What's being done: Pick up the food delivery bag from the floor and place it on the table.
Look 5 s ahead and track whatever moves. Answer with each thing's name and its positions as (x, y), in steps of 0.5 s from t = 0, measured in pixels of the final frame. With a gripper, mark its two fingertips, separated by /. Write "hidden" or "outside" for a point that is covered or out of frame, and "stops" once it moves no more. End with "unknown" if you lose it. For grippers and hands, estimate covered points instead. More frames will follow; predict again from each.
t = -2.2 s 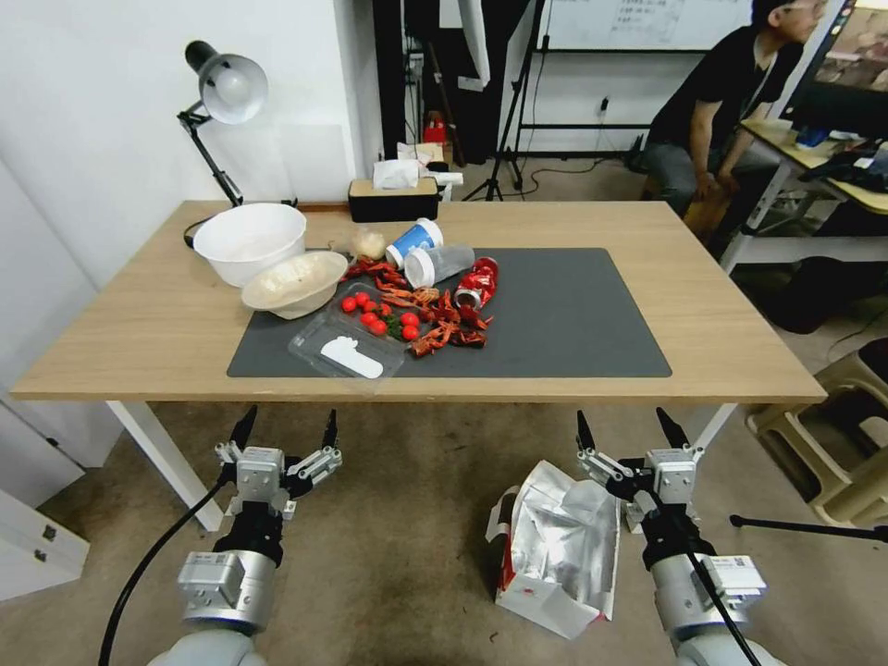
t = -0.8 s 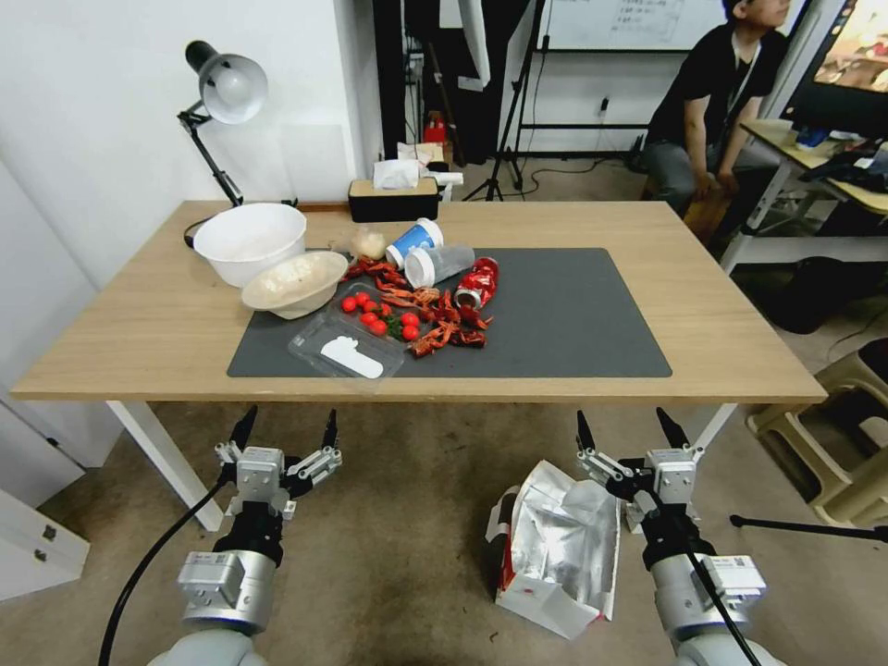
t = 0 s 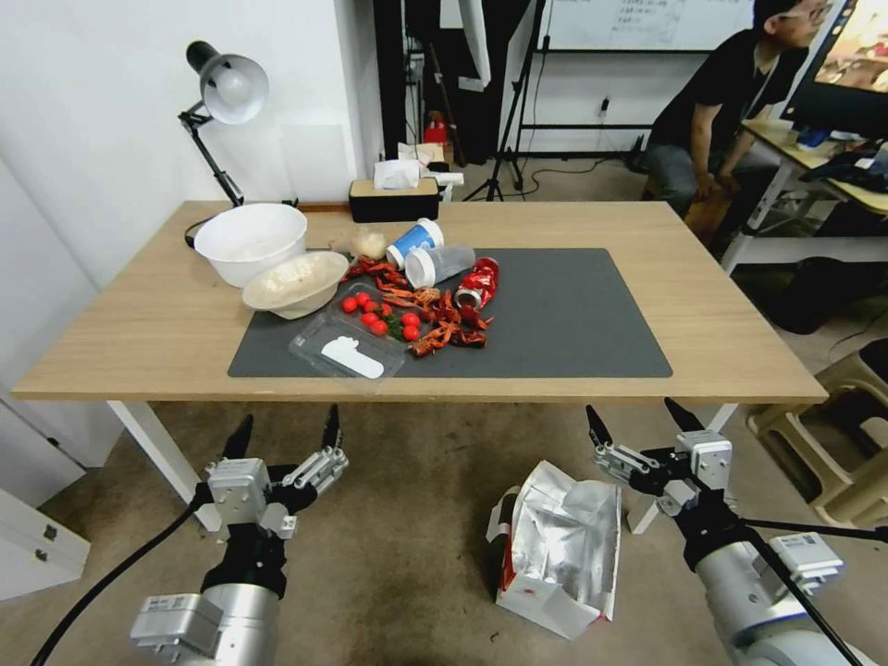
red and white food delivery bag: (558, 549) (558, 549) (558, 549) (560, 546) (562, 542) (564, 539) (566, 536) (568, 533) (570, 530) (573, 526) (576, 521)
robot's left gripper: (257, 417)/(338, 407) (274, 436)/(352, 426) (280, 442)/(356, 431) (279, 445)/(356, 434) (282, 447)/(358, 437) (280, 445)/(356, 436) stops
robot's right gripper: (667, 401)/(591, 408) (666, 404)/(590, 411) (659, 408)/(584, 417) (654, 414)/(580, 422) (655, 417)/(580, 426) (644, 421)/(573, 431) stops

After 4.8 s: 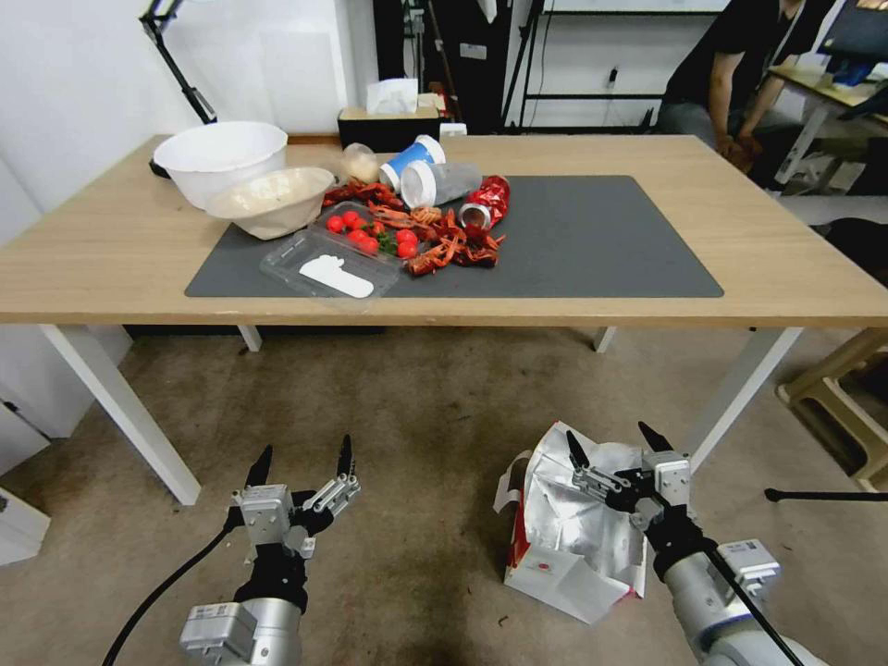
red and white food delivery bag: (574, 523) (577, 519) (580, 515) (583, 512) (586, 508) (589, 503) (592, 498) (595, 494) (598, 489) stops

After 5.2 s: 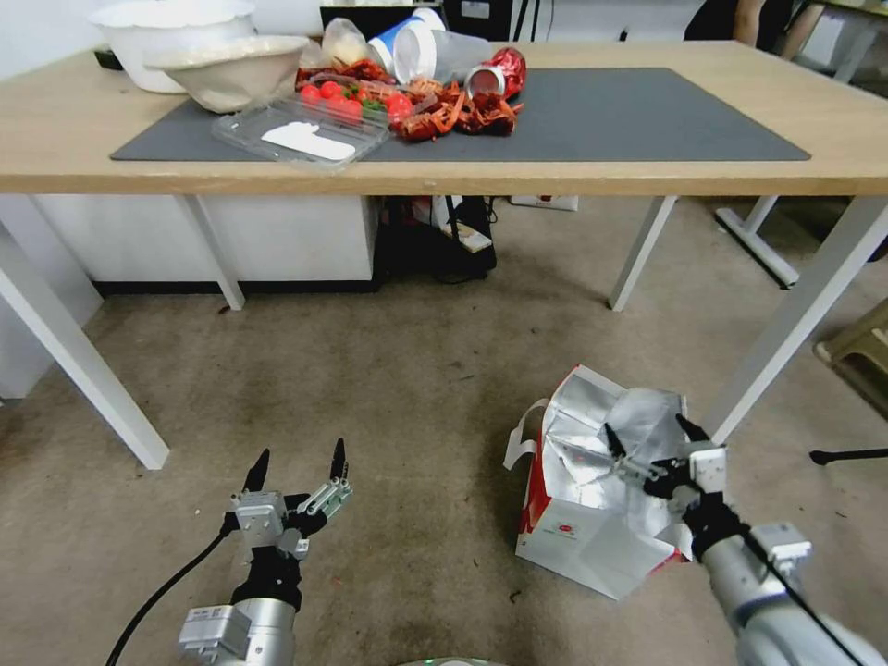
red and white food delivery bag: (604, 483) (604, 483) (604, 483) (604, 483) (604, 482) (604, 481) (605, 480) (595, 494) (590, 513) (584, 532) (579, 551)
robot's left gripper: (274, 452)/(345, 441) (271, 451)/(342, 441) (256, 452)/(329, 440) (265, 458)/(338, 447) (254, 457)/(327, 446) (249, 455)/(322, 443) (246, 454)/(319, 441) (240, 446)/(313, 433) (235, 442)/(310, 430) (233, 441)/(308, 428) (227, 436)/(302, 423)
robot's right gripper: (643, 436)/(574, 444) (688, 407)/(619, 414) (731, 396)/(664, 403) (739, 405)/(676, 412) (702, 402)/(646, 409) (676, 412)/(650, 415) (655, 407)/(655, 407) (595, 379)/(595, 379) (587, 389)/(587, 389) (602, 414)/(602, 414) (600, 434)/(600, 434)

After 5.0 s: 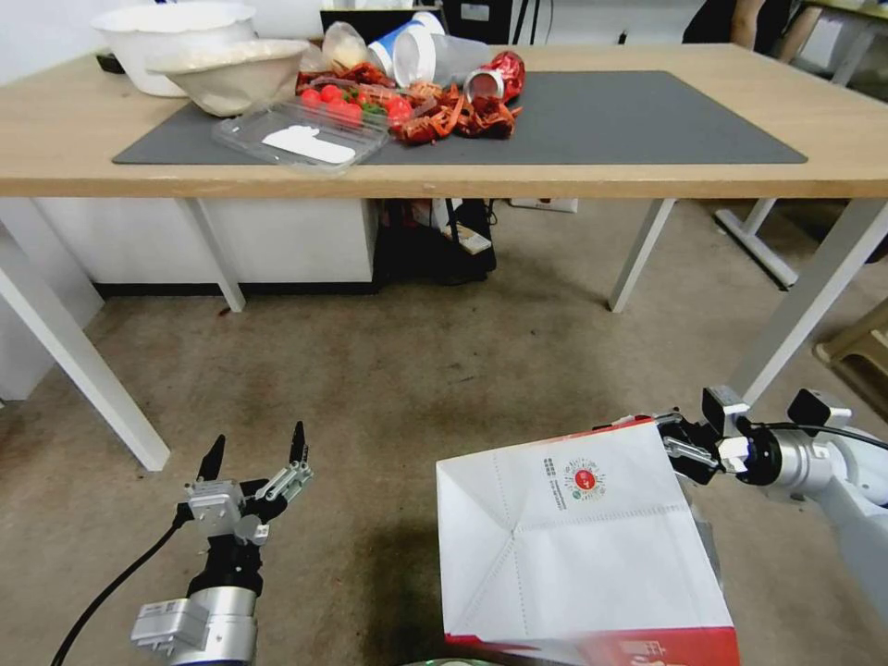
red and white food delivery bag: (579, 551) (574, 552) (569, 553) (566, 553) (564, 553) (563, 552) stops

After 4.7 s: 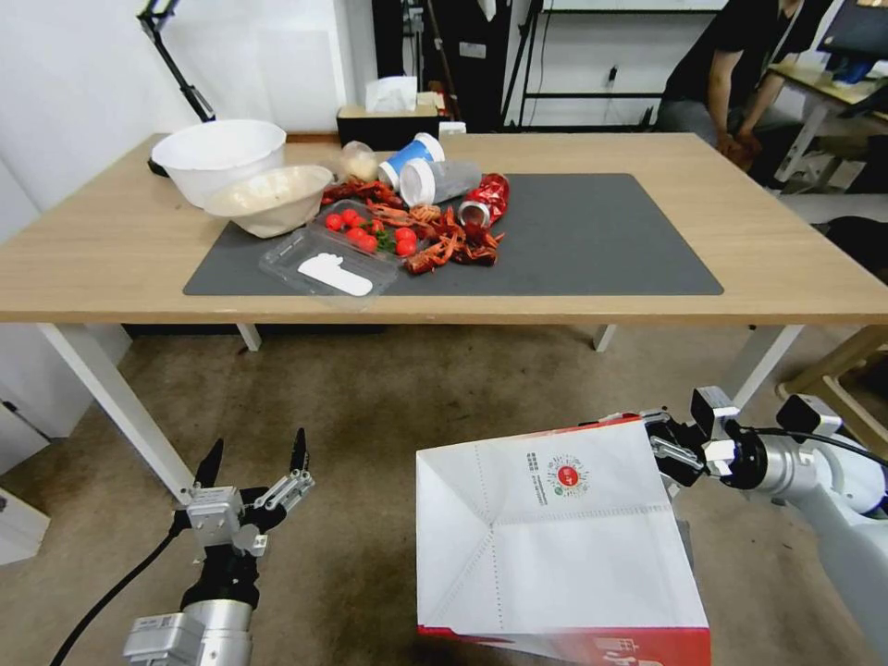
red and white food delivery bag: (558, 549) (555, 552) (555, 555) (554, 555) (554, 555) (554, 555) (554, 555) (554, 556) (560, 533) (571, 473) (582, 414)
robot's right gripper: (586, 430)/(586, 431) (585, 434)/(585, 434) (585, 436)/(585, 436) (584, 437)/(585, 438) (583, 437)/(583, 437) (583, 435)/(583, 435) (582, 437)/(582, 437) (583, 436)/(583, 436) (583, 437)/(583, 438) (583, 431)/(583, 431) (630, 341)/(630, 341)

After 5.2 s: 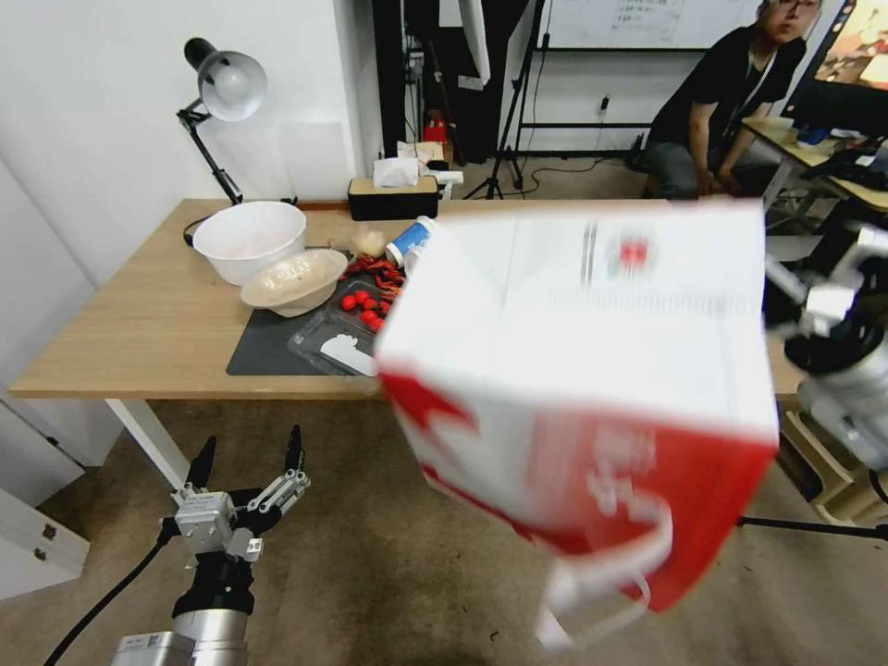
red and white food delivery bag: (587, 390) (624, 272) (665, 259) (679, 264) (684, 261) (675, 265) (664, 233) (647, 228) stops
robot's right gripper: (673, 226)/(673, 227) (706, 137)/(706, 137) (769, 104)/(769, 104) (781, 141)/(781, 140) (803, 148)/(802, 148) (808, 161)/(802, 154) (821, 154)/(794, 121) (816, 161)/(774, 116) (794, 179)/(750, 139) (782, 182)/(734, 150) (752, 166)/(681, 170)

